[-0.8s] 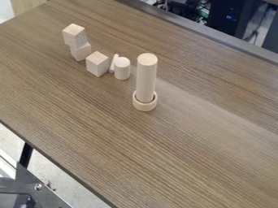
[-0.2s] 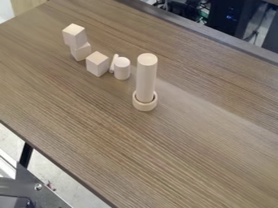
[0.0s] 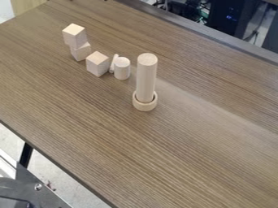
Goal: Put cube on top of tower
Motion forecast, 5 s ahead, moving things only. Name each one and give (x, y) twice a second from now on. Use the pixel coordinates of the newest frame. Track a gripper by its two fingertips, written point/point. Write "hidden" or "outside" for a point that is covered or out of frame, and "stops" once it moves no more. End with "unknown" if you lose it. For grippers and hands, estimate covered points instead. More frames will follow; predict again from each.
wooden cube: (97, 64) (97, 64) (97, 64) (97, 64) (97, 64) (98, 61) (103, 46) (108, 31) (107, 19) (97, 11) (88, 8)
black robot gripper: outside outside (72, 28)/(107, 27) (77, 41)/(109, 38) (81, 55)/(111, 49) (85, 64)/(114, 58) (91, 49)/(117, 45) (96, 35)/(120, 31) (96, 24)/(118, 20) (86, 16)/(108, 12) (77, 14)/(99, 10)

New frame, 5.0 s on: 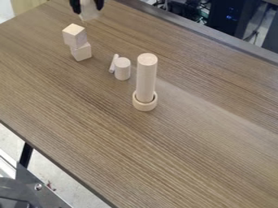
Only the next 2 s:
wooden cube: (88, 8) (84, 12) (79, 14) (76, 20) (75, 23)
black robot gripper: (77, 14)/(99, 10) (73, 16)/(95, 13) (69, 18)/(90, 15) (66, 24)/(88, 21) (59, 28)/(91, 24)

